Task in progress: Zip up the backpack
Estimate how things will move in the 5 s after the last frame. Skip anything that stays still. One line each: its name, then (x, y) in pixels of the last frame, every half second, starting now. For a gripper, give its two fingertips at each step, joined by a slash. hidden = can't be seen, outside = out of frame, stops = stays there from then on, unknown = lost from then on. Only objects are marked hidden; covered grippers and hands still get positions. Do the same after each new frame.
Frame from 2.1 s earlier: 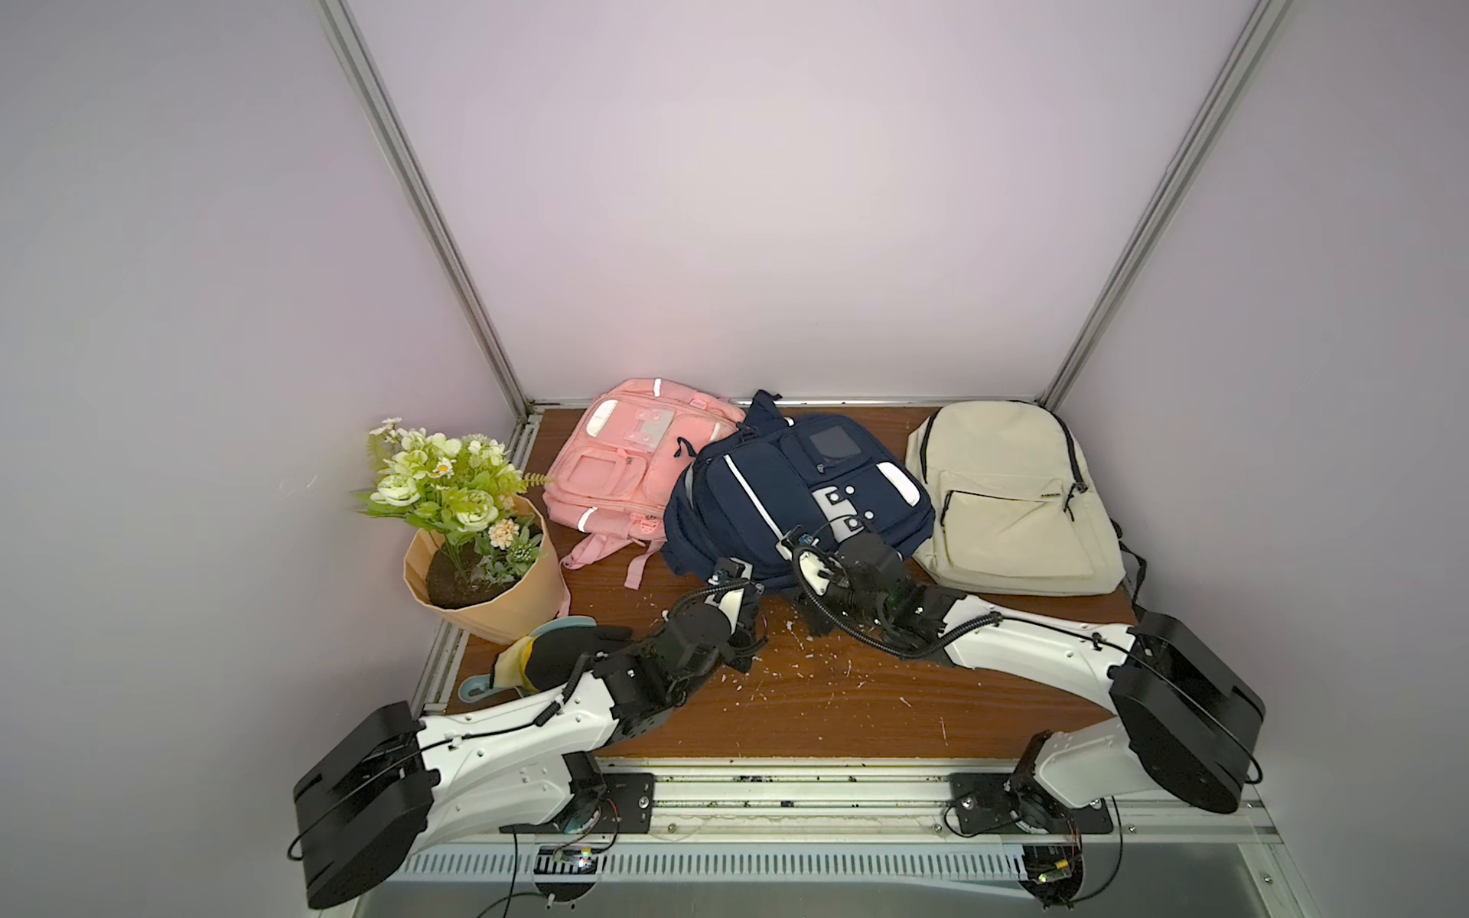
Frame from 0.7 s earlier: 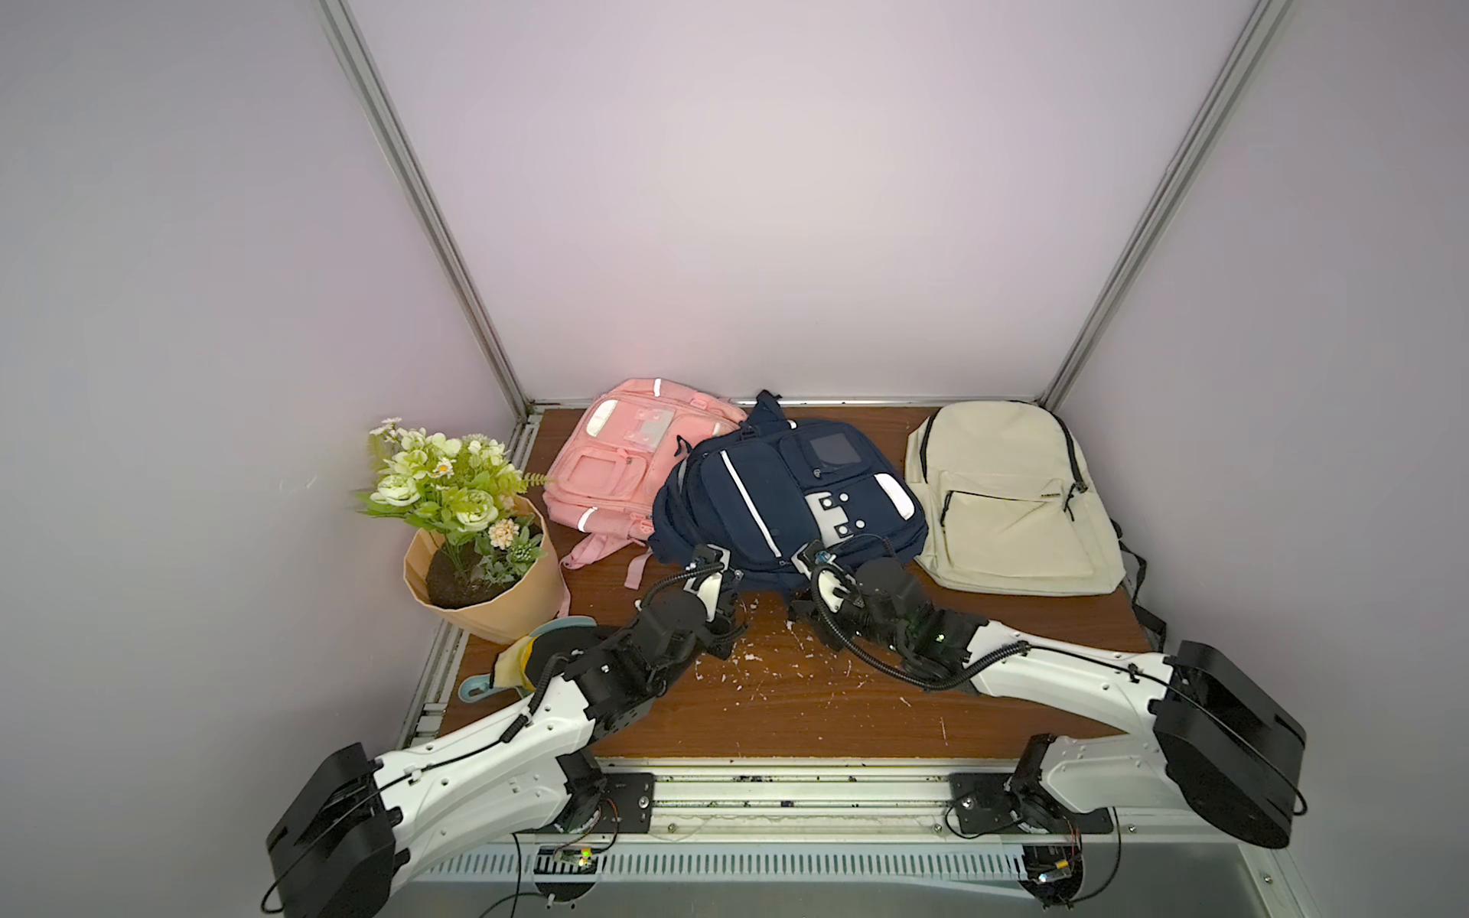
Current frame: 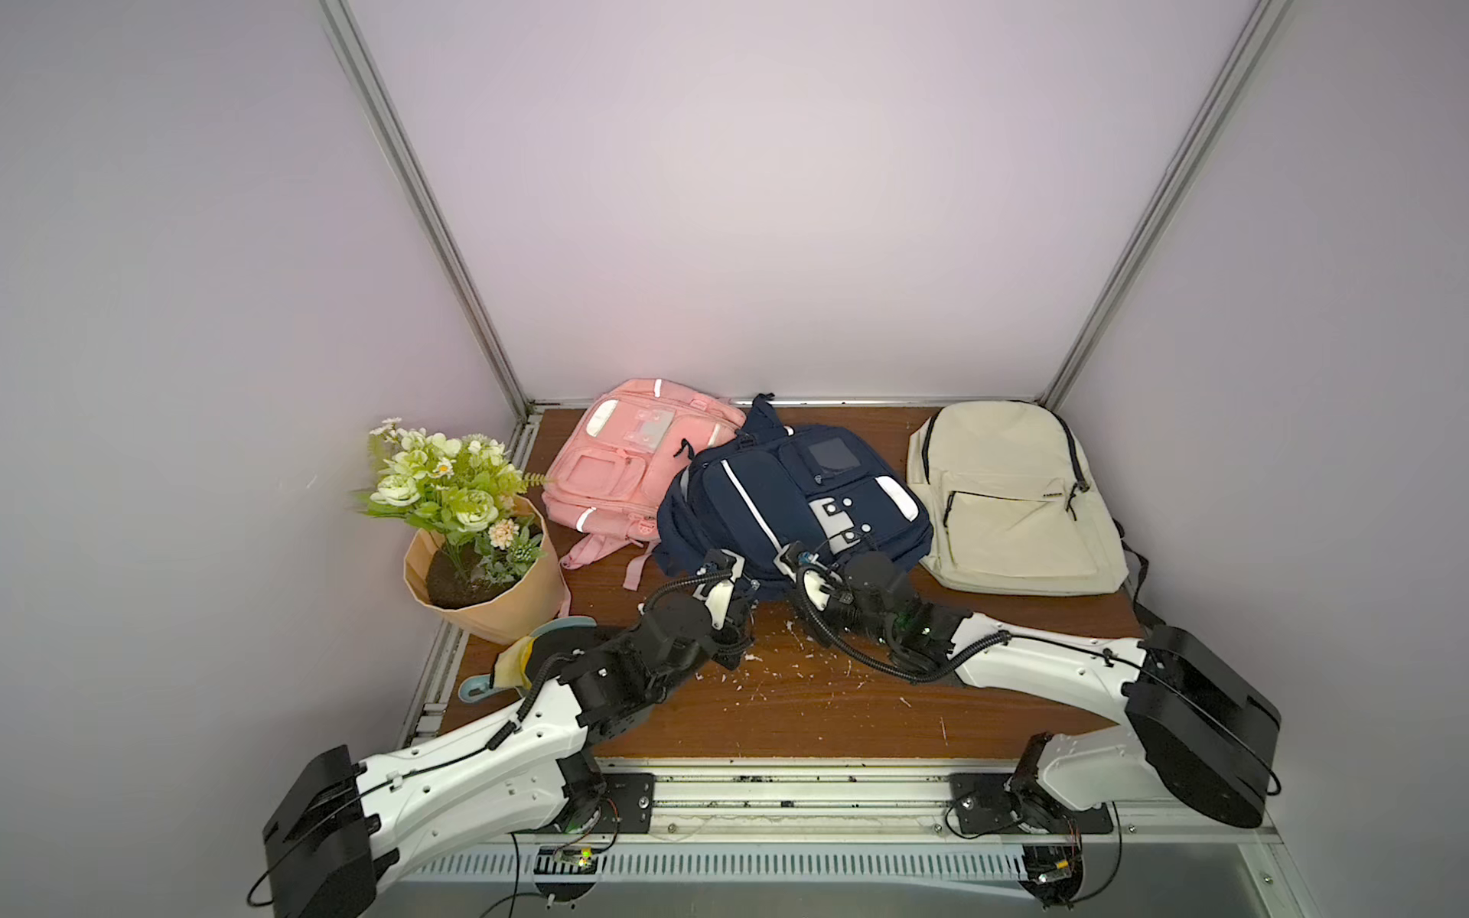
navy blue backpack: (792, 500) (796, 505) (801, 509) (799, 514) (796, 519) (802, 515) (811, 516) (815, 519) stops
left gripper: (746, 615)/(755, 627) (723, 592)/(732, 604) (704, 572)/(713, 582) (701, 585)/(710, 594) (698, 597)/(707, 606) (740, 629)/(754, 644) (795, 649)/(816, 665) (826, 649)/(849, 666) (819, 652)/(838, 668) (795, 640)/(807, 651) (785, 636)/(794, 645)
right gripper: (794, 615)/(803, 604) (801, 620)/(810, 608) (816, 615)/(825, 604) (840, 597)/(848, 586) (863, 578)/(870, 569) (887, 534)/(894, 523) (905, 517)/(912, 505) (895, 597)/(902, 585) (877, 604)/(884, 592) (898, 571)/(905, 559) (886, 576)/(893, 561)

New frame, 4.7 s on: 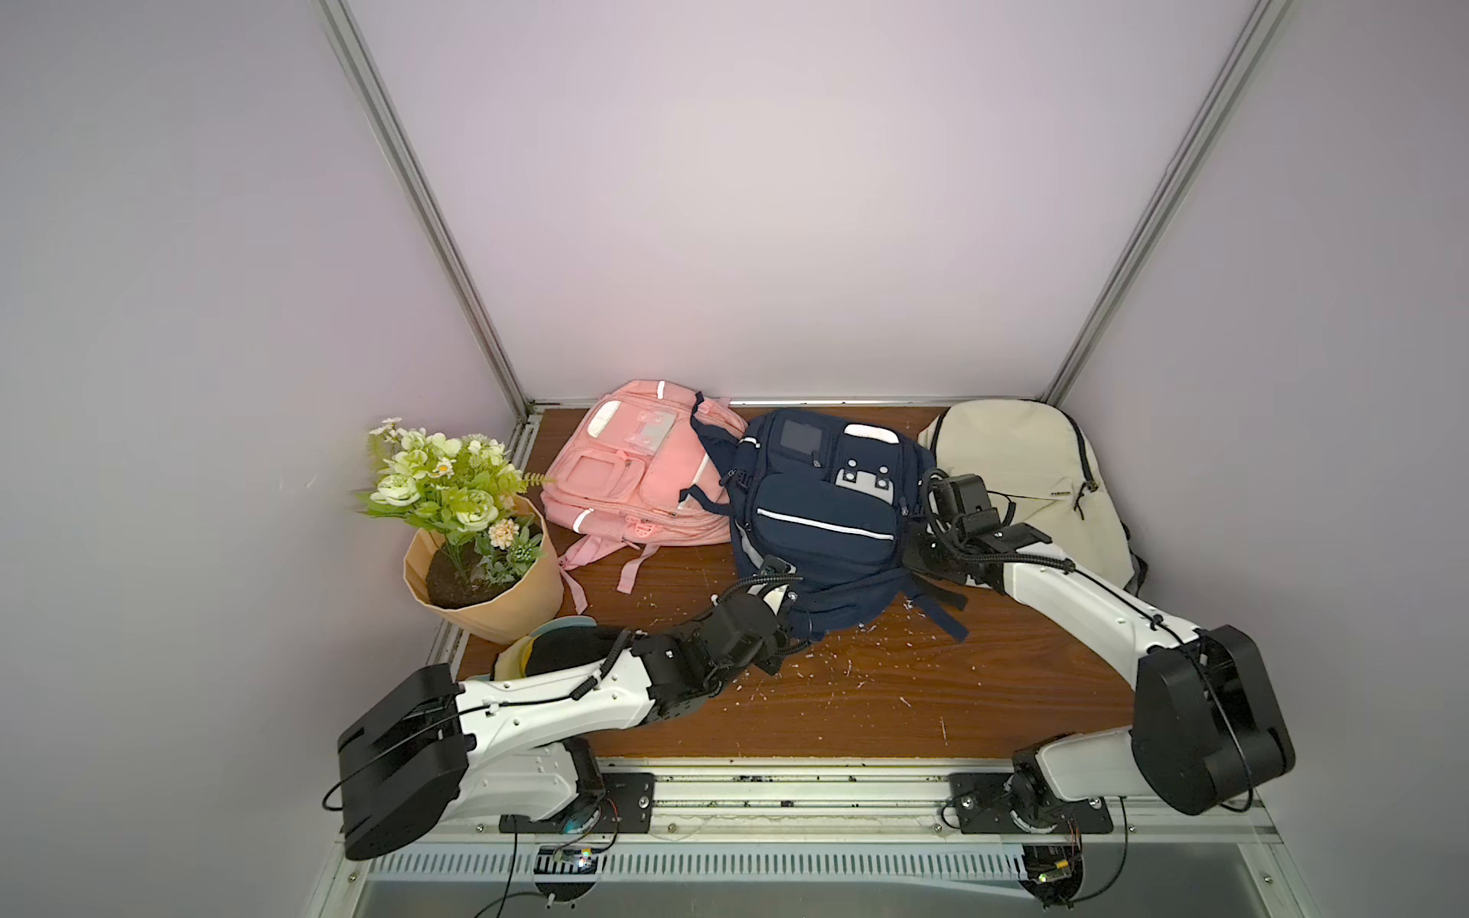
right gripper: (907, 558)/(914, 546) (872, 588)/(879, 571) (819, 622)/(826, 610) (821, 623)/(828, 612) (825, 625)/(832, 614) (831, 627)/(838, 615) (835, 627)/(842, 615) (833, 629)/(840, 617) (829, 635)/(836, 623) stops

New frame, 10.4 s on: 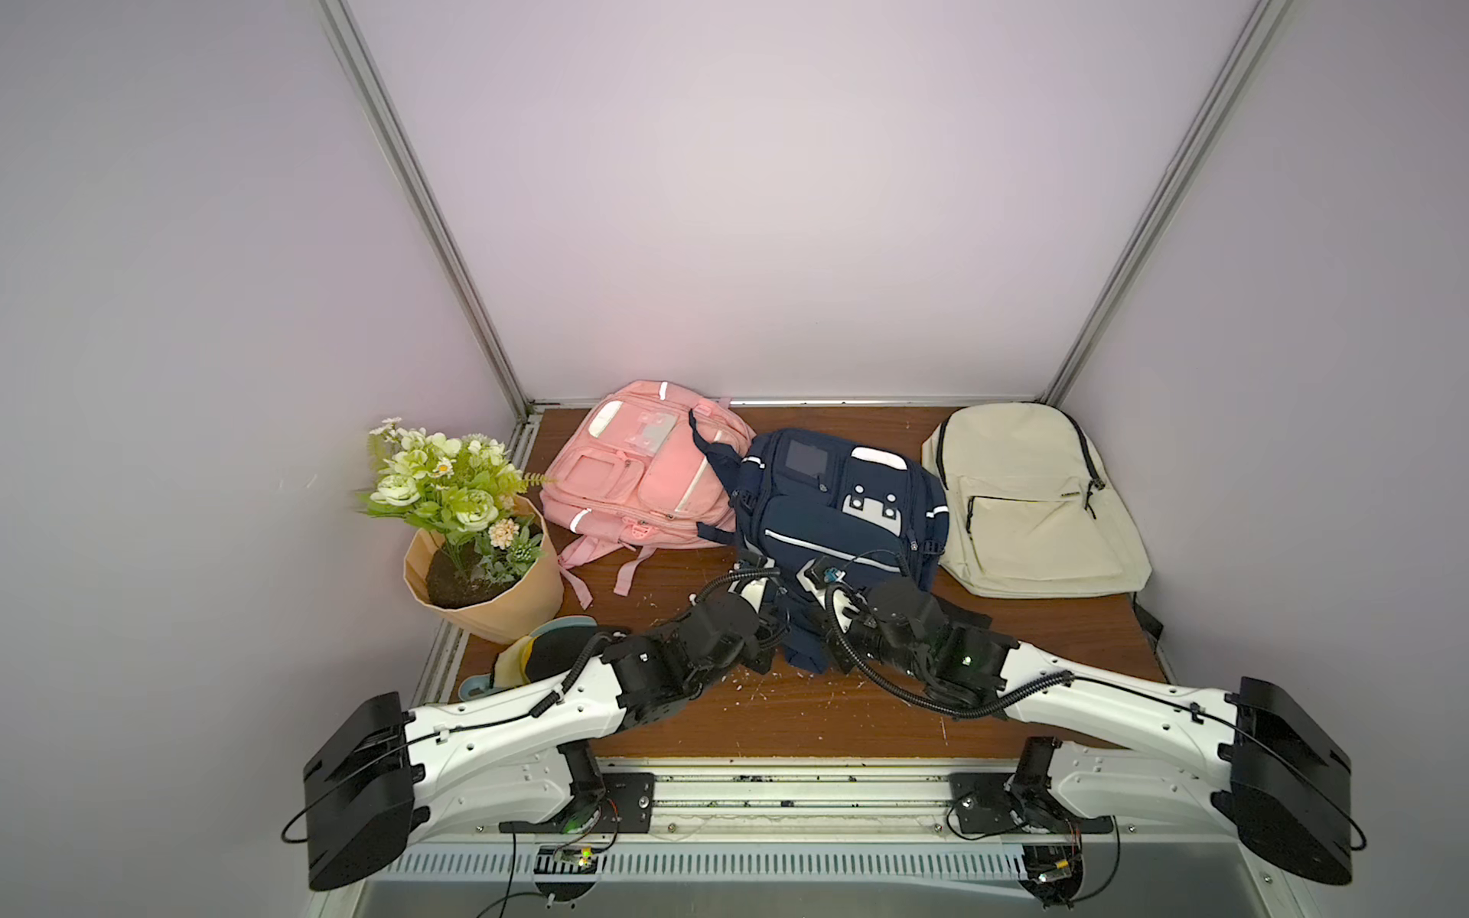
right gripper: (824, 647)/(831, 636) (813, 648)/(819, 636) (812, 654)/(819, 643) (809, 653)/(816, 642) (827, 648)/(834, 634) (812, 665)/(822, 651) (805, 669)/(814, 656) (803, 666)/(813, 654) (794, 659)/(801, 647) stops

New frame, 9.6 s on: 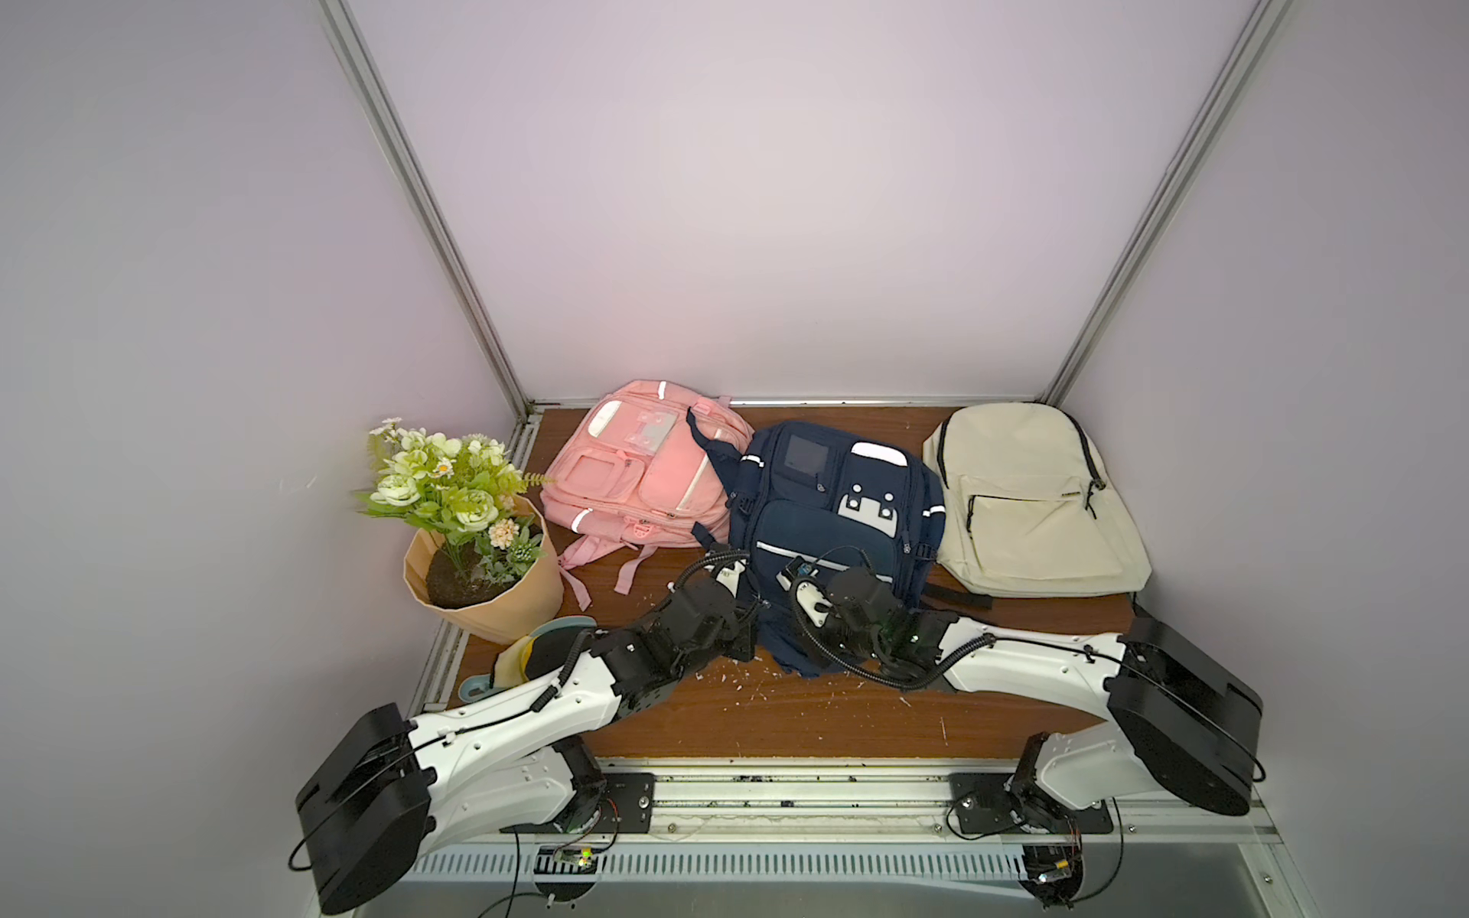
navy blue backpack: (831, 532) (831, 532) (831, 535) (831, 535) (831, 535) (831, 535) (832, 536) (837, 543) (840, 542) (827, 520) (824, 450)
left gripper: (748, 631)/(757, 640) (739, 631)/(748, 640) (752, 634)/(761, 644) (760, 633)/(770, 643) (764, 634)/(774, 643) (763, 636)/(773, 645) (756, 627)/(765, 636) (738, 585)/(747, 594) (732, 534)/(739, 545) (711, 513)/(720, 546) (663, 509)/(725, 530)
right gripper: (799, 643)/(806, 631) (806, 645)/(813, 633) (803, 645)/(810, 633) (805, 645)/(812, 633) (808, 645)/(815, 633) (808, 645)/(815, 633) (814, 647)/(821, 635) (830, 657)/(839, 643) (833, 650)/(842, 636) (799, 583)/(808, 567) (817, 445)/(829, 429)

